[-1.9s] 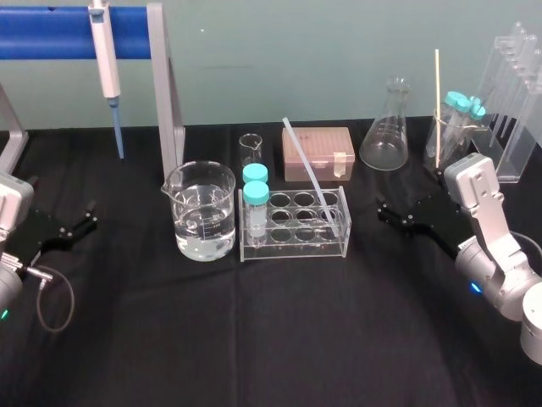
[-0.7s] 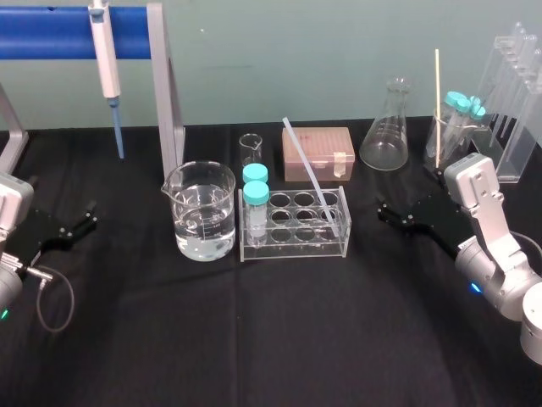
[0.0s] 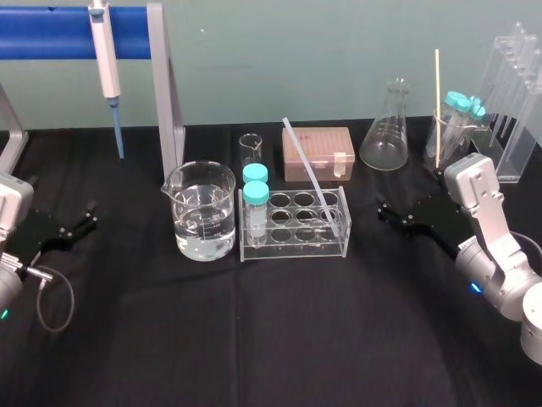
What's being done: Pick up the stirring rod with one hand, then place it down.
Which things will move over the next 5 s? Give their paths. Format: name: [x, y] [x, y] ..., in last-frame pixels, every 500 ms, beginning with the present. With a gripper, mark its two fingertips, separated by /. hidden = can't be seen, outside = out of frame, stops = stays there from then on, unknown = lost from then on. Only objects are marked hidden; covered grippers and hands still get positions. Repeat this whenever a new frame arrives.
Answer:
robot's right gripper: [377, 193]/[422, 167] [373, 170]/[419, 142] [344, 144]/[385, 113] [314, 133]/[349, 101] [294, 137]/[325, 107] [280, 147]/[307, 119] [278, 157]/[305, 131] [278, 158]/[305, 132] [279, 158]/[304, 133] [284, 151]/[298, 138] [293, 147]/[296, 144]

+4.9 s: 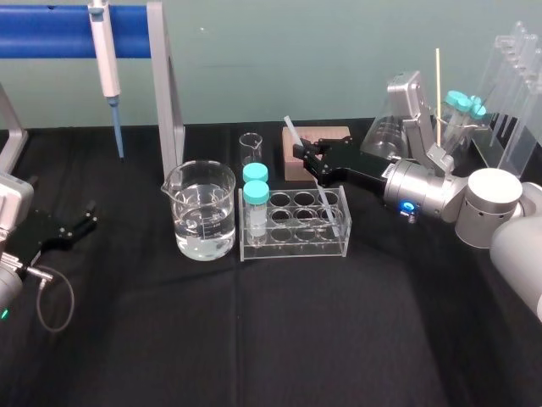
translucent white stirring rod: [313, 176] [313, 176] [313, 172] [321, 142] [330, 113] [346, 123] [352, 133] stops
robot's right gripper: [292, 147]/[296, 143] [293, 147]/[296, 144] [294, 143]/[297, 141] [298, 98]/[301, 96] [314, 73]/[317, 70] [340, 89]/[344, 86] [346, 102]/[350, 100] stops

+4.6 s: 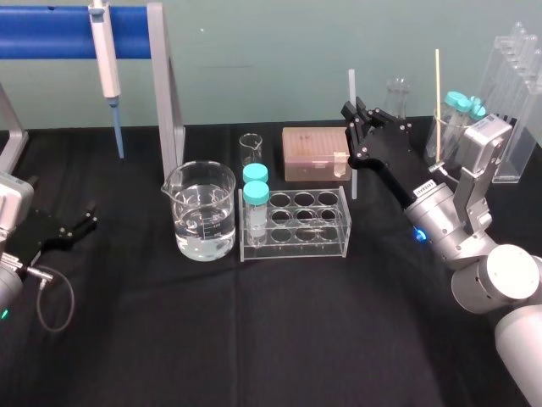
translucent white stirring rod: [353, 134] [353, 134] [353, 134] [353, 134] [353, 134] [347, 134] [332, 134] [326, 135] [318, 138] [316, 149] [315, 165]
robot's right gripper: [346, 102]/[350, 100] [346, 103]/[350, 100] [346, 103]/[350, 100] [346, 103]/[350, 100] [346, 103]/[350, 100] [342, 103]/[346, 101] [321, 105]/[325, 102] [315, 107]/[318, 104] [307, 111]/[311, 108] [304, 121]/[307, 119] [302, 136]/[305, 133]

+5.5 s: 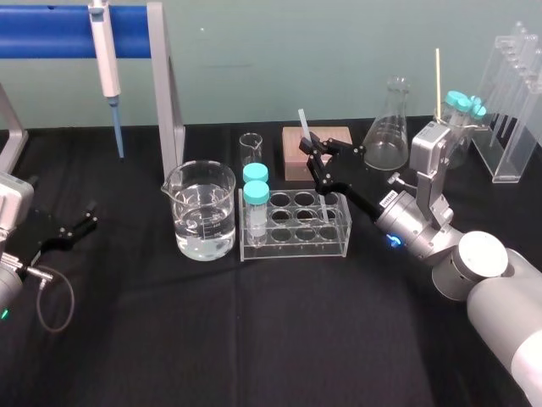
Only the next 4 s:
translucent white stirring rod: [315, 166] [314, 166] [311, 177] stops
robot's right gripper: [301, 139]/[305, 136] [300, 139]/[306, 135] [290, 143]/[311, 127] [284, 150]/[318, 122] [288, 140]/[325, 111] [326, 117]/[369, 95] [364, 145]/[407, 132] [366, 160]/[408, 150] [366, 160]/[408, 149]

